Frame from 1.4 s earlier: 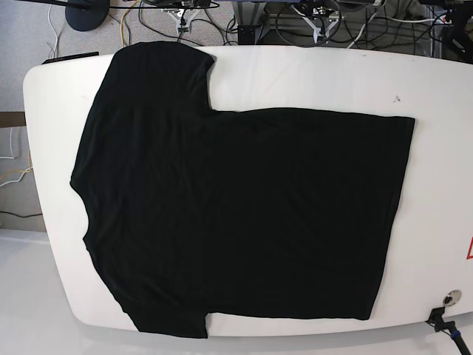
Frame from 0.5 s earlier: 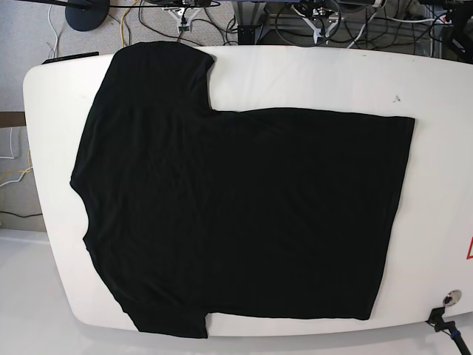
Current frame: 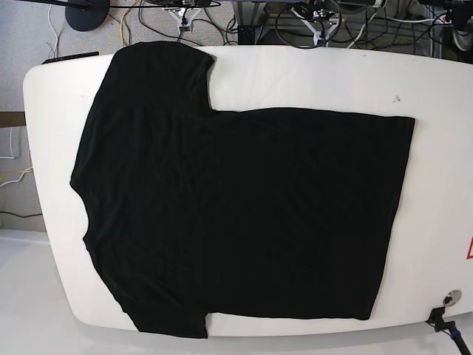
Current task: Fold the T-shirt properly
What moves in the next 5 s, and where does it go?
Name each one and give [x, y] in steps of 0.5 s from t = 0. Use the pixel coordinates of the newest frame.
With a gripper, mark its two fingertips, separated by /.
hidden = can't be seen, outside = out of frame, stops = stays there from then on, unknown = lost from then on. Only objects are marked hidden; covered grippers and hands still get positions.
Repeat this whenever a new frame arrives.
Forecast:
robot's left gripper: [313, 20]/[312, 20] [313, 19]/[313, 18] [313, 17]/[313, 17] [313, 16]/[312, 16] [315, 16]/[314, 16] [316, 16]/[315, 16] [317, 17]/[317, 17] [359, 15]/[358, 15] [370, 5]/[370, 5] [357, 10]/[356, 10] [365, 54]/[362, 52]
robot's right gripper: [191, 3]/[191, 3] [191, 3]/[190, 3] [191, 4]/[190, 4] [191, 4]/[190, 4] [192, 2]/[191, 2] [192, 2]/[191, 2] [193, 1]/[193, 1] outside outside outside [97, 53]/[97, 53]

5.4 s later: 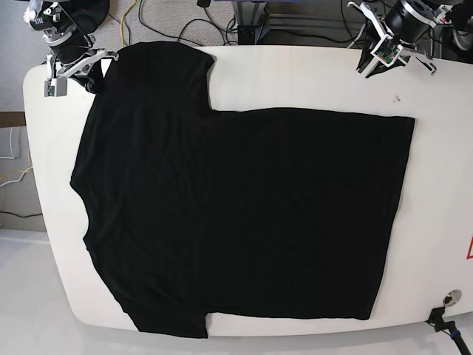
robot's left gripper: [365, 80]/[360, 77] [375, 104]/[364, 96] [398, 149]/[386, 142] [400, 152]/[387, 146] [415, 136]/[398, 131] [435, 134]/[423, 133] [429, 140]/[416, 140] [418, 141]/[405, 141] [410, 132]/[396, 134] [390, 130]/[386, 131] [383, 130]/[382, 130]
robot's right gripper: [96, 99]/[96, 99] [76, 112]/[76, 112] [75, 118]/[67, 118] [75, 124]/[66, 123] [74, 123]/[66, 122] [78, 121]/[68, 121] [79, 118]/[70, 118] [80, 118]/[71, 118] [80, 119]/[71, 118] [81, 118]/[72, 118] [64, 115]/[55, 113]

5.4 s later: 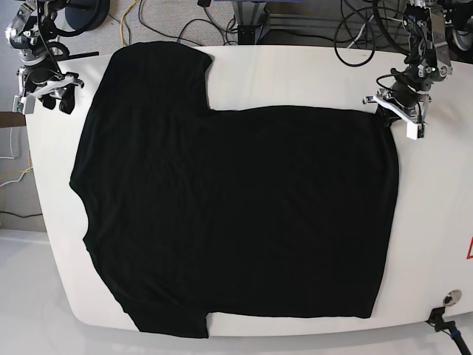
black T-shirt: [226, 198] [226, 198] [226, 198] [227, 198] [227, 198] [225, 186] [222, 175] [220, 163] [213, 173] [208, 177] [213, 183]
robot's left gripper: [381, 130]/[381, 130] [381, 130]/[381, 130] [382, 129]/[381, 129] [382, 129]/[382, 129] [383, 130]/[383, 130] [380, 103]/[380, 103] [392, 74]/[391, 74] [405, 81]/[405, 81] [397, 115]/[397, 115] [382, 133]/[382, 133] [389, 139]/[389, 139]
robot's right gripper: [67, 118]/[53, 113] [77, 108]/[64, 103] [89, 98]/[78, 92] [110, 109]/[100, 104] [128, 109]/[128, 109] [94, 89]/[94, 88] [89, 71]/[89, 71] [88, 79]/[87, 79] [84, 105]/[83, 105] [83, 113]/[83, 113] [93, 117]/[93, 117]

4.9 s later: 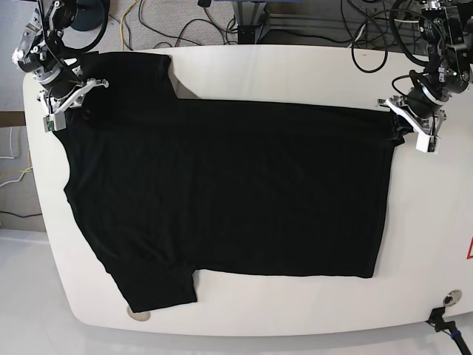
robot's left gripper: [389, 142]/[389, 141] [390, 139]/[390, 139] [385, 144]/[385, 144] [390, 144]/[385, 144] [406, 152]/[400, 153] [408, 148]/[399, 150] [411, 156]/[402, 157] [412, 157]/[403, 158] [416, 160]/[400, 161] stops
robot's right gripper: [92, 122]/[92, 122] [91, 128]/[91, 128] [90, 144]/[90, 144] [94, 144]/[86, 144] [84, 150]/[73, 150] [64, 151]/[53, 151] [73, 138]/[63, 137] [84, 137]/[61, 137] [98, 98]/[75, 95] [98, 86]/[76, 81] [106, 84]/[98, 82]

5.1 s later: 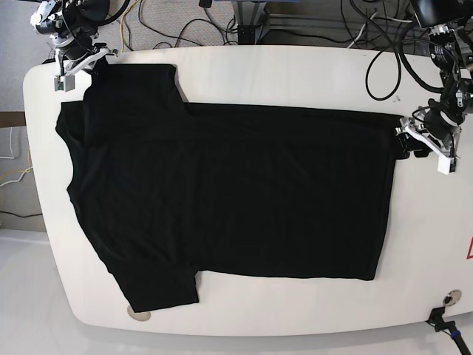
black T-shirt: [217, 189] [220, 193] [222, 195] [222, 195] [222, 195] [222, 195] [222, 195] [222, 195] [222, 195] [226, 177] [231, 158]
robot's left gripper: [417, 162]/[400, 163] [418, 170]/[401, 171] [422, 176]/[404, 178] [422, 177]/[404, 178] [422, 178]/[404, 179] [424, 179]/[391, 167] [421, 171]/[389, 156] [416, 154]/[384, 141] [405, 138]/[375, 130] [382, 133]/[376, 131] [397, 87]/[391, 84]
robot's right gripper: [103, 82]/[102, 82] [125, 150]/[125, 150] [147, 196]/[146, 196] [137, 219]/[136, 219] [104, 209]/[79, 208] [89, 137]/[62, 140] [73, 128]/[49, 128] [71, 127]/[68, 127] [71, 127]/[68, 127] [71, 127]/[69, 127] [79, 89]/[77, 90]

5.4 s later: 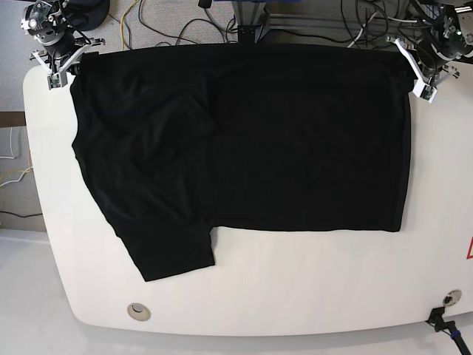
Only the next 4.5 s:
black T-shirt: [235, 143] [235, 143] [235, 143] [235, 143] [235, 143] [235, 143] [235, 143] [235, 144] [236, 146] [232, 132]
robot's left gripper: [403, 82]/[397, 79] [431, 132]/[397, 114] [422, 229]/[389, 217] [416, 216]/[388, 217] [413, 213]/[385, 212] [422, 211]/[394, 213] [393, 219]/[366, 220] [381, 215]/[377, 215] [391, 223]/[387, 223] [423, 189]/[418, 188]
robot's right gripper: [78, 77]/[76, 77] [80, 100]/[57, 104] [96, 202]/[74, 205] [103, 233]/[84, 230] [123, 219]/[105, 215] [120, 216]/[118, 216] [120, 216]/[119, 216] [124, 225]/[122, 225] [108, 229]/[106, 230] [88, 182]/[86, 183]

